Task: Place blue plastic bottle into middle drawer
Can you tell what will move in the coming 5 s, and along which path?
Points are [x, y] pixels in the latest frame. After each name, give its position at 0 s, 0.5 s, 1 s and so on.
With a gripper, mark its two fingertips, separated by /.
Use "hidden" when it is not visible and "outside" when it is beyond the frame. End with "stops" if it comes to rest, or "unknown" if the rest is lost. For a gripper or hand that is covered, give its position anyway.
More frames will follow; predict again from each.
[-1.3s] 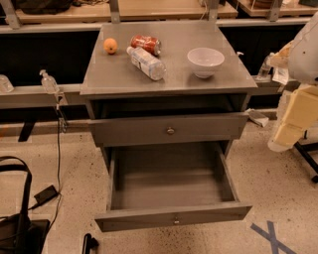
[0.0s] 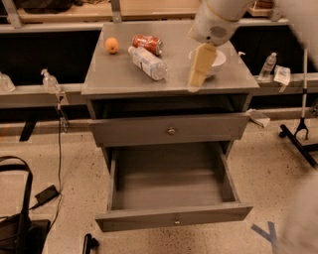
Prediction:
clear plastic bottle with blue label: [147, 63] [147, 63] [147, 63] [146, 63] [145, 62] [143, 62] [136, 61] [136, 45] [148, 43] [150, 47] [158, 35]
robot gripper with yellow fingers: [193, 90]/[190, 36] [168, 84]/[173, 38] [144, 79]/[157, 39] [128, 75]/[147, 43] [131, 75]/[150, 51] [135, 75]/[153, 58] [134, 74]/[151, 62] [143, 61]/[152, 45] [166, 62]/[170, 39] [167, 65]/[171, 41] [177, 58]/[181, 27]

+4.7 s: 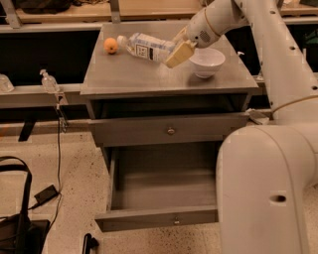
clear plastic bottle with blue label: [150, 48] [162, 28] [165, 39] [170, 79] [173, 105] [175, 125] [177, 145] [178, 160] [178, 175] [178, 179] [179, 183]
robot gripper with yellow fingers: [168, 66]/[172, 42] [182, 54]/[185, 20] [189, 66]/[190, 28] [193, 102]/[192, 68] [195, 125]/[192, 95] [197, 141]/[192, 113] [198, 158]/[192, 132] [198, 171]/[192, 148] [197, 184]/[191, 164] [194, 189]/[190, 169] [196, 195]/[191, 164]

